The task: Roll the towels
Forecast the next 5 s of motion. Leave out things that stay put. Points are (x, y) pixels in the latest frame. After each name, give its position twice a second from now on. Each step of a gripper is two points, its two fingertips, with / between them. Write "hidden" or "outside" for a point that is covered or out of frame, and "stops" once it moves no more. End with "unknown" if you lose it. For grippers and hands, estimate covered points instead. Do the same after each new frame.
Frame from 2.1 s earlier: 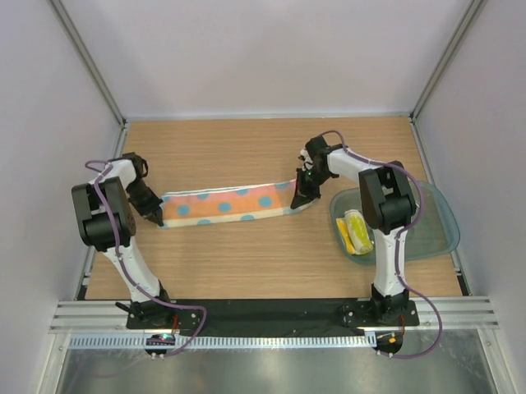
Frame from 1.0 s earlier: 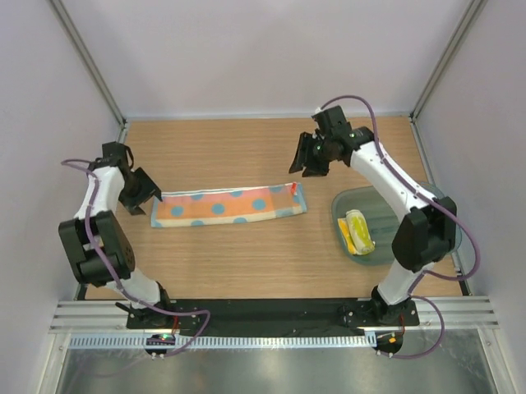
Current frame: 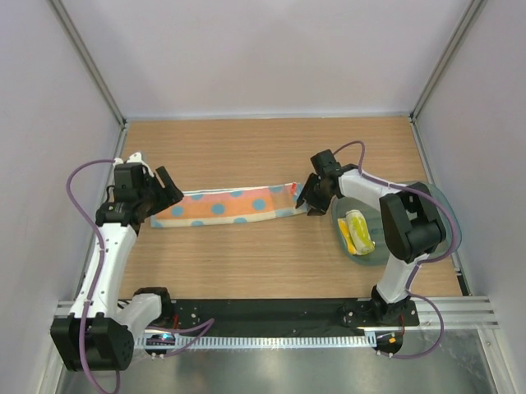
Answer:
polka-dot towel: (228, 205) (230, 205) (248, 203) (244, 202) (233, 204) (227, 204) stops
robot's left gripper: (163, 203)/(182, 194) (164, 203)/(182, 194) (164, 207)/(183, 198) (155, 215)/(175, 206) (149, 215)/(171, 205) (148, 215)/(170, 205) (148, 215)/(169, 205) (146, 216)/(168, 206) (151, 217)/(170, 208) (176, 202)/(190, 195) (193, 207)/(205, 201)
robot's right gripper: (298, 207)/(309, 213) (303, 209)/(305, 210) (321, 192)/(322, 193) (282, 171)/(282, 171) (232, 181)/(233, 181) (217, 188)/(217, 188) (206, 197)/(207, 197) (180, 223)/(196, 218) (198, 195)/(216, 193) (245, 205)/(248, 205) (255, 213)/(257, 213)

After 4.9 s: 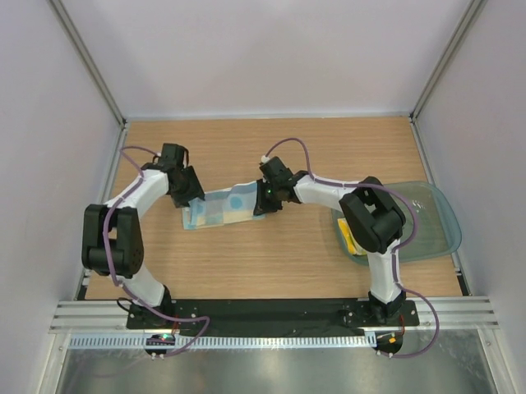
robot's left gripper: (191, 204)/(203, 198) (192, 208)/(202, 204) (195, 206)/(200, 203) (194, 203)/(195, 203) (182, 206)/(192, 202) (210, 204)/(216, 202) (220, 221)/(224, 220) (213, 219)/(215, 218) stops
robot's right gripper: (255, 213)/(257, 213) (256, 214)/(257, 214) (256, 214)/(257, 214) (256, 215)/(257, 215) (252, 215)/(260, 215) (245, 212)/(245, 212) (249, 226)/(249, 226) (258, 226)/(258, 226) (244, 209)/(244, 209) (248, 216)/(248, 216) (258, 224)/(258, 224)

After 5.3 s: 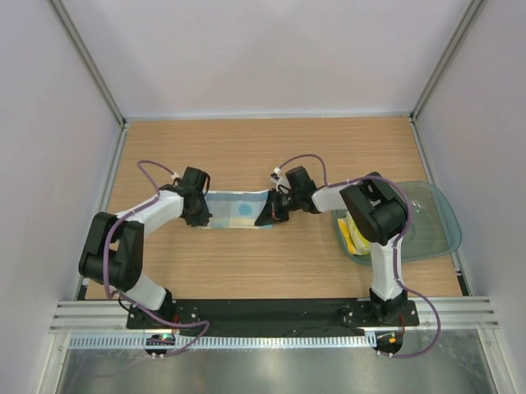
polka-dot towel: (233, 209) (237, 213) (240, 215) (242, 217) (247, 222) stops
robot's left gripper: (203, 224)/(205, 223) (194, 213)/(197, 212) (205, 200)/(210, 198) (212, 205)/(215, 204) (210, 194)/(213, 194) (190, 169)/(219, 163) (246, 207)/(264, 211) (269, 246)/(276, 249) (274, 248)/(287, 256) (275, 247)/(285, 253) (275, 244)/(277, 245)
robot's right gripper: (258, 225)/(258, 225) (263, 227)/(263, 227) (267, 198)/(267, 198) (273, 207)/(273, 207) (285, 219)/(285, 219) (285, 170)/(309, 172) (309, 180)/(336, 184) (320, 189)/(348, 193) (324, 193)/(352, 199) stops

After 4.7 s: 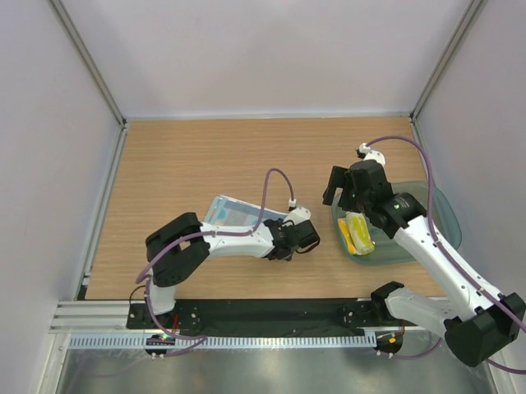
robot's left gripper: (274, 245)/(282, 249) (270, 244)/(271, 245) (266, 240)/(267, 241) (265, 237)/(266, 237) (265, 238)/(266, 238) (268, 246)/(269, 246) (262, 241)/(263, 241) (250, 244)/(250, 244) (246, 247)/(246, 246) (245, 247)/(246, 246) (238, 247)/(239, 246)
robot's right gripper: (326, 194)/(354, 200) (305, 198)/(332, 205) (275, 210)/(297, 220) (276, 219)/(287, 224) (279, 215)/(280, 216) (294, 197)/(310, 201) (293, 193)/(308, 196) (280, 203)/(286, 205) (254, 221)/(255, 221) (255, 232)/(255, 232) (256, 230)/(256, 230)

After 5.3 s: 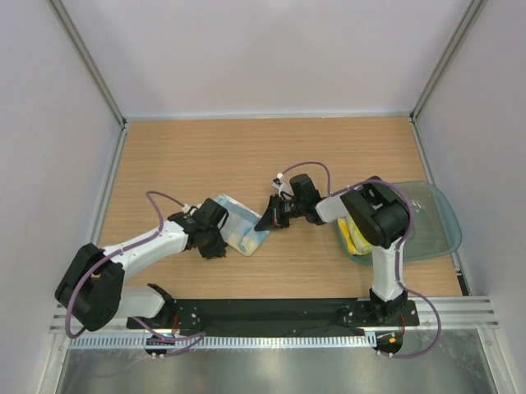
polka-dot towel: (238, 224) (237, 224) (236, 224) (234, 223) (236, 224) (248, 232) (250, 237) (247, 238) (242, 236) (237, 235) (234, 235)
robot's left gripper: (222, 254)/(223, 254) (242, 232)/(250, 233) (252, 239)/(261, 242) (247, 244)/(257, 247) (249, 246)/(250, 247) (262, 251)/(264, 251) (266, 255)/(267, 255) (265, 245)/(266, 244) (252, 249)/(252, 248) (247, 246)/(247, 245) (244, 246)/(245, 245)
robot's right gripper: (257, 229)/(257, 229) (256, 229)/(256, 229) (256, 228)/(256, 228) (256, 226)/(256, 226) (261, 217)/(261, 217) (280, 200)/(285, 200) (288, 207)/(296, 208) (287, 210)/(296, 211) (282, 218)/(291, 219) (261, 230)/(274, 230) (252, 229)/(262, 230)

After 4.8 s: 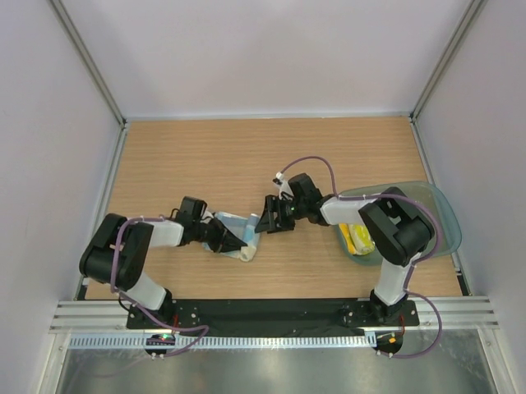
polka-dot towel: (235, 236) (233, 235) (233, 235) (233, 236) (238, 238) (243, 240) (243, 241) (245, 241) (253, 243) (254, 246) (251, 248)
robot's left gripper: (245, 246)/(246, 245) (244, 245)/(244, 244) (236, 247)/(240, 242) (230, 230)/(238, 229) (248, 245)/(256, 247) (247, 251)/(257, 255) (252, 256)/(266, 263) (249, 259)/(260, 265) (259, 262)/(264, 265) (258, 265)/(262, 268) (252, 265)/(256, 267)
robot's right gripper: (256, 231)/(267, 231) (250, 229)/(257, 229) (252, 232)/(254, 232) (252, 233)/(255, 233) (255, 234)/(257, 234) (257, 236)/(260, 236) (257, 235)/(260, 236) (257, 236)/(260, 236) (268, 240)/(271, 240) (284, 227)/(296, 229) (290, 217)/(303, 220)

